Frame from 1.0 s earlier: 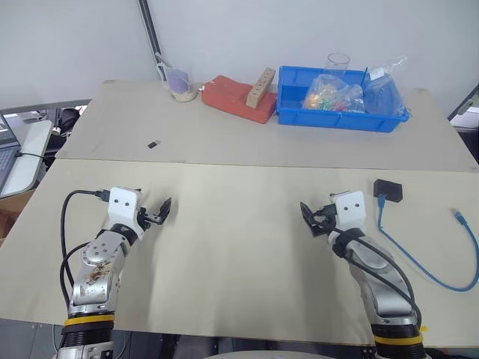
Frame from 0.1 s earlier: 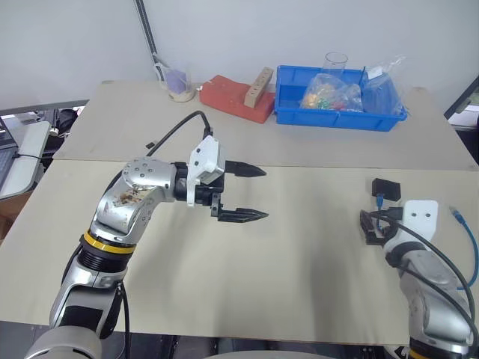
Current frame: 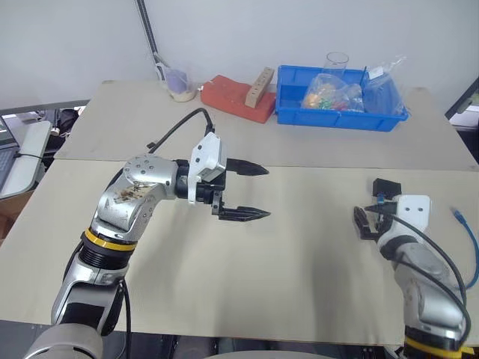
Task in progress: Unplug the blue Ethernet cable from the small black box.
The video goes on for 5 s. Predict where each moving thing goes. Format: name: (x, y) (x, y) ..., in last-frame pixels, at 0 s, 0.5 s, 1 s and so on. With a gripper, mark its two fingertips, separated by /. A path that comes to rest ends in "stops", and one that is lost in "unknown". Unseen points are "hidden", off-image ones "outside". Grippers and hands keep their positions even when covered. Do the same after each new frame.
small black box: (388, 190) (383, 187) (341, 178) (237, 181) (223, 172) (225, 173) (227, 174) (229, 175) (231, 177) (230, 178) (221, 173)
blue Ethernet cable: (433, 251) (431, 250) (409, 237) (347, 199) (331, 190) (329, 191) (326, 192) (323, 194) (324, 195) (323, 197) (337, 204)
left gripper: (269, 172)/(271, 214) (259, 163)/(265, 202) (245, 160)/(256, 194) (222, 168)/(236, 188) (231, 173)/(239, 187) (237, 179)/(240, 186) (238, 181)/(241, 189) (239, 182)/(242, 191) (241, 184)/(244, 193) (239, 185)/(242, 194) (231, 179)/(234, 187)
right gripper: (356, 206)/(364, 208) (359, 204)/(364, 198) (336, 212)/(339, 199) (258, 187)/(259, 182) (246, 179)/(247, 174) (246, 181)/(247, 173) (244, 189)/(247, 173) (242, 197)/(245, 174) (242, 197)/(246, 176) (245, 192)/(248, 185) (259, 209)/(264, 197)

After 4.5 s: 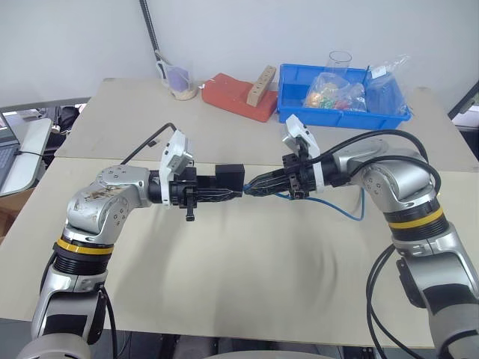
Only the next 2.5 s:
small black box: (230, 178) (221, 173) (212, 169) (202, 168) (204, 175) (201, 179)
blue Ethernet cable: (323, 197) (337, 204) (350, 210) (356, 215) stops
left gripper: (239, 185)/(242, 194) (231, 179)/(234, 187) (222, 173)/(226, 180) (208, 170)/(214, 175) (204, 173)/(215, 180) (192, 177)/(218, 191)
right gripper: (245, 192)/(248, 185) (259, 209)/(264, 197) (273, 225)/(280, 210) (264, 204)/(281, 175) (259, 190)/(281, 163) (261, 185)/(283, 159)

